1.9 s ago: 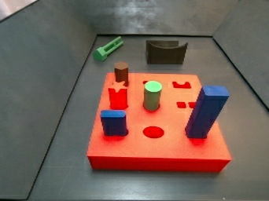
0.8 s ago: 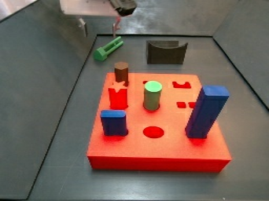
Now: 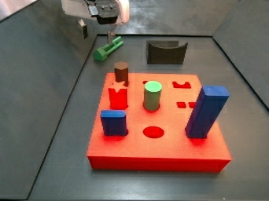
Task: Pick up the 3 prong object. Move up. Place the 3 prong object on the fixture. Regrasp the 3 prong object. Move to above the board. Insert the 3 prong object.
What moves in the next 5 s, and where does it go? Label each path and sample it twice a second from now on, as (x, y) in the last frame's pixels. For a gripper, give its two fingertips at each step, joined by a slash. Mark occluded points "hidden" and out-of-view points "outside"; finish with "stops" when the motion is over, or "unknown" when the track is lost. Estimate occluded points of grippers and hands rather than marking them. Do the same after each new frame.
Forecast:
green three-prong object: (108, 49) (108, 49) (108, 49) (108, 49) (109, 50) (109, 50) (110, 50) (110, 47) (110, 40) (109, 32) (108, 18)
gripper: (110, 44)/(88, 39) (109, 52)/(87, 47) (108, 57)/(87, 51) (112, 59)/(91, 54) (118, 62)/(97, 56) (117, 62)/(97, 57) (112, 60)/(102, 58) (112, 59)/(102, 56) (110, 54)/(101, 52) (110, 42)/(100, 40) (109, 28)/(99, 27)

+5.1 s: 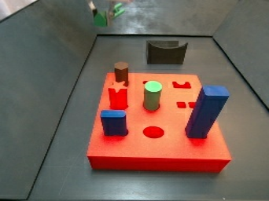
green three-prong object: (108, 15) (105, 0) (115, 2) (125, 3) (136, 4) (147, 4) (158, 5) (168, 8) (169, 11) (166, 29) (167, 37)
gripper: (109, 25)/(98, 23) (107, 6)/(95, 5) (116, 6)/(103, 5) (131, 8)/(117, 9) (145, 11)/(131, 11) (158, 9)/(144, 10) (168, 8)/(154, 9) (178, 8)/(164, 8) (180, 9)/(166, 8) (176, 30)/(163, 29) (176, 38)/(163, 38)

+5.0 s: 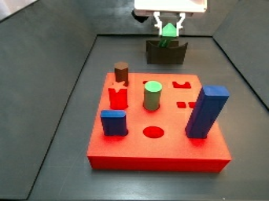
green three-prong object: (167, 37) (168, 44) stops
gripper: (176, 38)/(163, 38) (182, 39)/(158, 38) (189, 20)/(159, 20) outside outside outside outside outside outside outside (191, 5)/(160, 4)

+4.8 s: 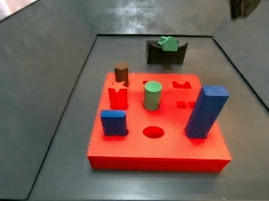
green three-prong object: (168, 44) (168, 44) (169, 44) (170, 39) (176, 18) hidden hidden hidden (131, 1) (140, 4) (155, 10)
gripper: outside (188, 20)/(159, 20) (184, 40)/(157, 41) (176, 45)/(165, 45) (185, 18)/(172, 20) outside outside outside outside outside outside

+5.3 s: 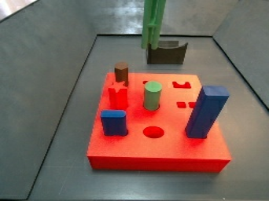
green three-prong object: (153, 15) (145, 23) (148, 26) (150, 28) (151, 32) (151, 35) (156, 37) (165, 40) (166, 45) (161, 49) (156, 53)
gripper: outside (160, 12)/(134, 11) (165, 8)/(140, 8) (164, 19)/(141, 21) (162, 27)/(143, 31) (159, 32)/(144, 38) (167, 32)/(154, 38) (173, 33)/(160, 39) (175, 39)/(164, 45) (173, 42)/(164, 48) (163, 48)/(155, 55)

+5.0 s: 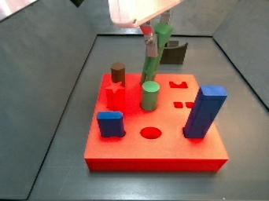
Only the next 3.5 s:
green three-prong object: (156, 53) (152, 59) (152, 61) (151, 64) (151, 67) (151, 69) stops
red peg board: (153, 121) (151, 123) (150, 126) (149, 131) (148, 136) (147, 140) stops
gripper: (163, 48)/(155, 55) (159, 54)/(151, 61) (158, 56)/(150, 64) (160, 57)/(151, 65) (159, 61)/(150, 69) (159, 64)/(148, 72) stops

